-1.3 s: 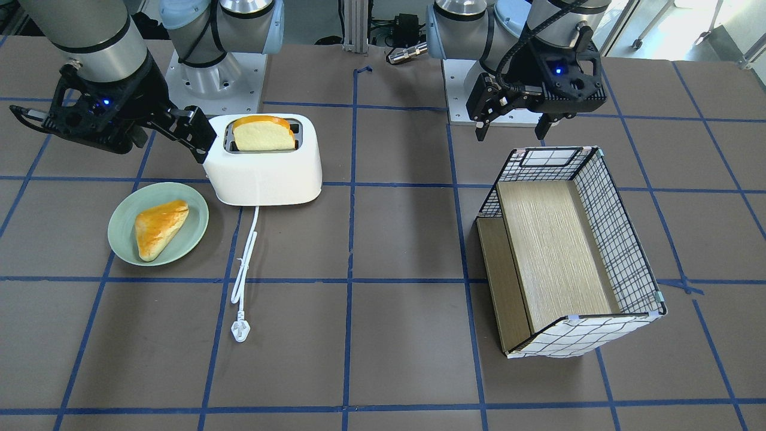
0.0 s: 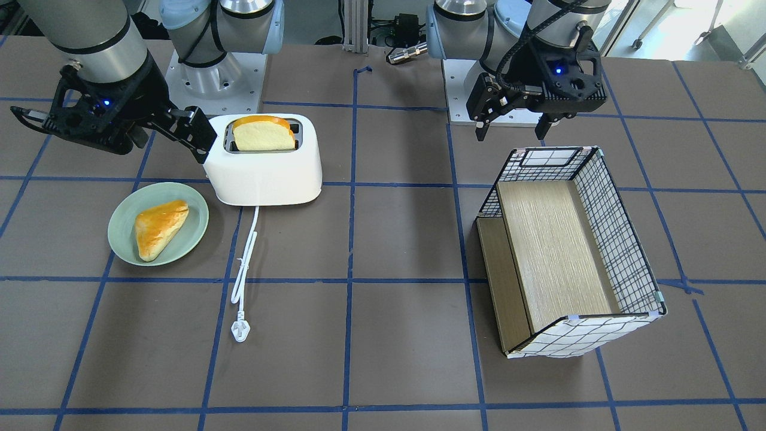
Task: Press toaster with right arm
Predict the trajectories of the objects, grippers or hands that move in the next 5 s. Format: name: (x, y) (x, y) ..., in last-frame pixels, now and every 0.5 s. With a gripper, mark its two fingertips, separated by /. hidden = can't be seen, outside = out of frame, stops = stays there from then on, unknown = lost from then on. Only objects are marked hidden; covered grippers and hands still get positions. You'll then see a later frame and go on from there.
robot's right gripper: (202, 158)/(146, 143) (201, 158)/(145, 143) (200, 159)/(144, 145) (193, 162)/(147, 151) (163, 166)/(159, 165) (128, 166)/(127, 166) (124, 169)/(124, 169) (145, 160)/(144, 160) (171, 144)/(171, 144) (184, 126)/(184, 126) (192, 127)/(192, 127)

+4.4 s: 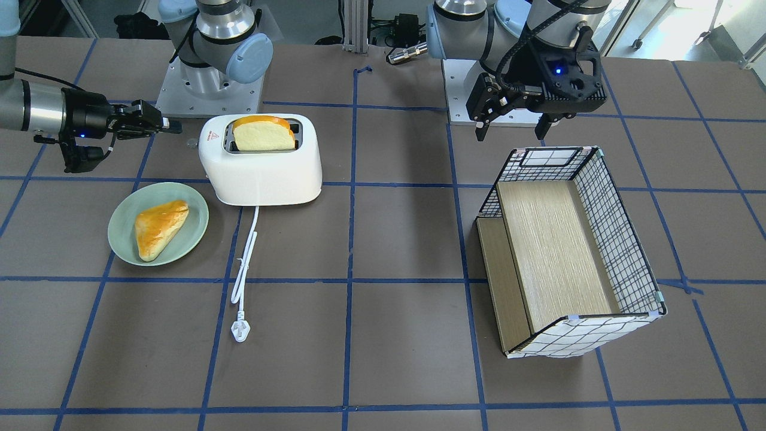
robot's right gripper: (182, 127)/(182, 127) (191, 127)/(191, 127) (192, 135)/(192, 135) (194, 142)/(194, 142) (196, 147)/(196, 147) (195, 151)/(195, 151) (175, 143)/(175, 143) (133, 146)/(127, 146) (91, 139)/(57, 133) (123, 153)/(71, 142) (195, 161)/(138, 148)

